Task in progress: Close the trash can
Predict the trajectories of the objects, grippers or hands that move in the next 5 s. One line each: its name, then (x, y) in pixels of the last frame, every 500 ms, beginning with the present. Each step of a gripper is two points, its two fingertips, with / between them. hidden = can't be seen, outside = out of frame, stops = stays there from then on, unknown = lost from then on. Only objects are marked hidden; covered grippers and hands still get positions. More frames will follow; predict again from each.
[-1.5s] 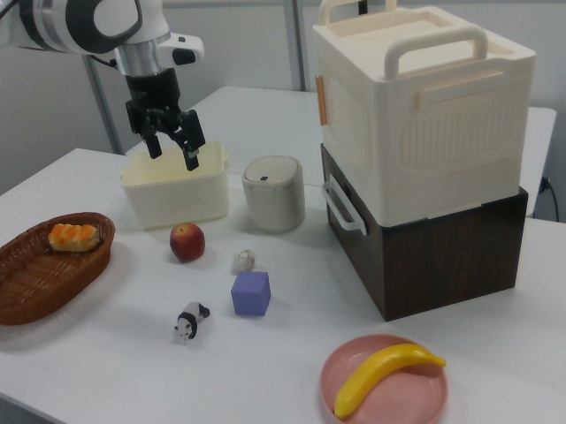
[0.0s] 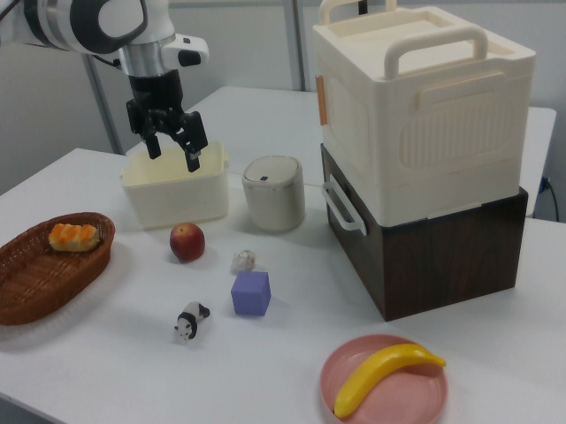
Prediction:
gripper: (195, 169)/(160, 158) (195, 169)/(160, 158) (195, 169)/(160, 158) (195, 169)/(160, 158) (195, 169)/(160, 158) (195, 169)/(160, 158) (195, 169)/(160, 158) (197, 168)/(161, 157) (203, 168)/(168, 157) (233, 169)/(217, 164) (252, 150)/(252, 150)

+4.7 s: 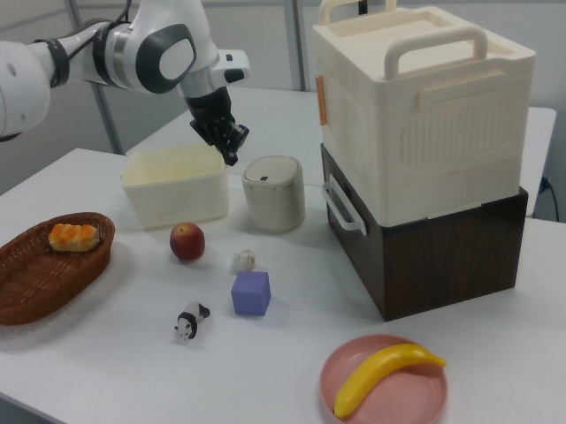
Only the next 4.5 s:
gripper: (237, 164)/(232, 162) (262, 146)/(261, 146) (261, 154)/(261, 154) (264, 164)/(264, 164) (266, 173)/(266, 173) (266, 175)/(265, 175) (265, 162)/(263, 161) (256, 152)/(229, 146) (212, 157)/(179, 149) (197, 156)/(166, 147)

